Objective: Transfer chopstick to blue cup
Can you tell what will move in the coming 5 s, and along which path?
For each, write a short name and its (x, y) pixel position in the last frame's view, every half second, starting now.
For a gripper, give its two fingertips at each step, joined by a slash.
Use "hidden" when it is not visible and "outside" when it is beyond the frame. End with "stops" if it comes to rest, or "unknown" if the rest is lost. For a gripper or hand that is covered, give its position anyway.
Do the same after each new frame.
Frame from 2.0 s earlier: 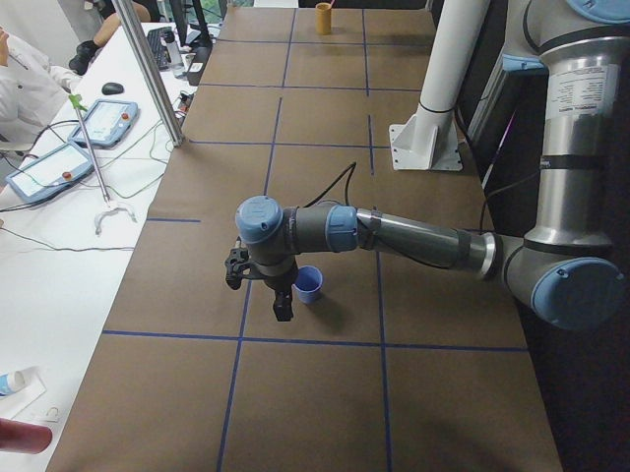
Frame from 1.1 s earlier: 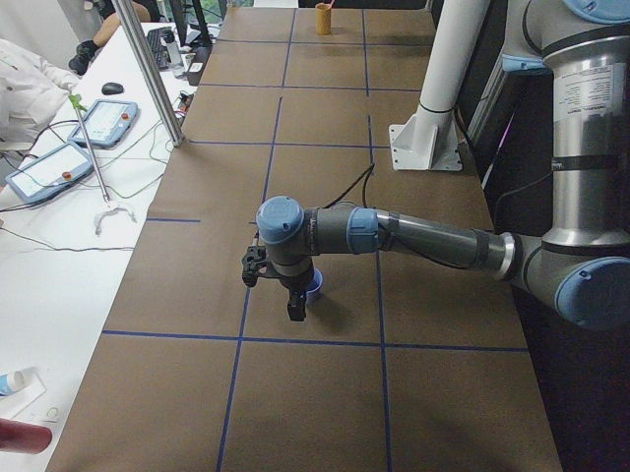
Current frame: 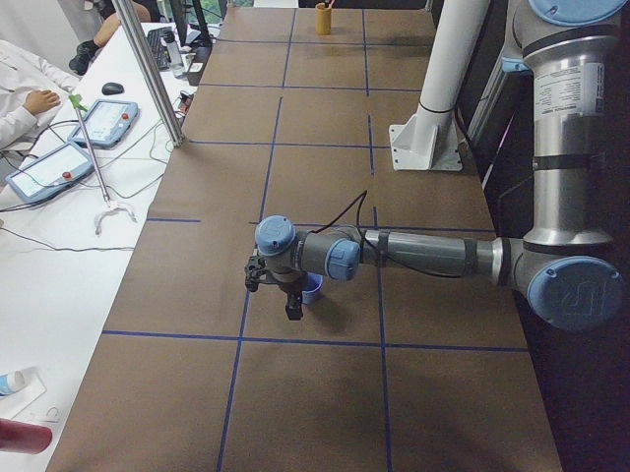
blue cup: (308, 284) (308, 284) (308, 284) (309, 246) (312, 169) (312, 133) stops
robot's left gripper: (300, 314)/(303, 283) (304, 306)/(306, 279) (308, 296)/(309, 287) (298, 236)/(298, 235) (314, 149)/(314, 148) (316, 132)/(316, 131) (313, 132)/(313, 131) (314, 134)/(313, 131) (315, 130)/(310, 111) (315, 134)/(311, 114) (316, 137)/(311, 117)
robot's right gripper: (329, 4)/outside (330, 5)/outside (330, 5)/outside (330, 5)/outside (329, 5)/outside (328, 5)/outside (328, 4)/outside (328, 4)/outside (329, 2)/outside outside outside

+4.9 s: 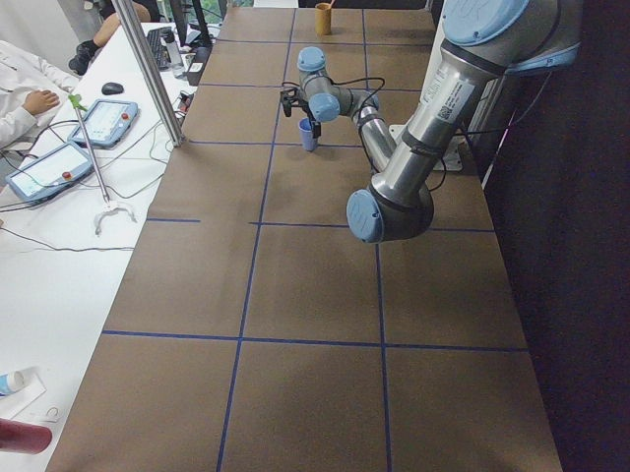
robot's right gripper: outside outside outside outside outside outside outside outside (315, 36)/(316, 35) (312, 73)/(313, 73) (313, 79)/(315, 79)

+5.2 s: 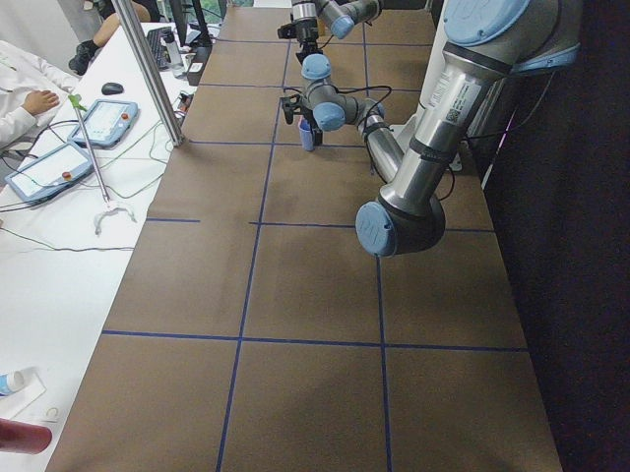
robot's left gripper: (316, 144)/(311, 124) (316, 144)/(311, 124) (315, 144)/(310, 123) (310, 167)/(307, 146) (304, 208)/(305, 185) (292, 266)/(302, 240) (284, 328)/(297, 295) (286, 331)/(295, 294) (288, 331)/(297, 295) (290, 334)/(300, 298) (292, 338)/(302, 302)
robot's right gripper: (315, 81)/(316, 81) (317, 84)/(319, 83) (313, 84)/(323, 82) (298, 62)/(312, 61) (297, 37)/(307, 35) (304, 15)/(307, 10) outside outside stops

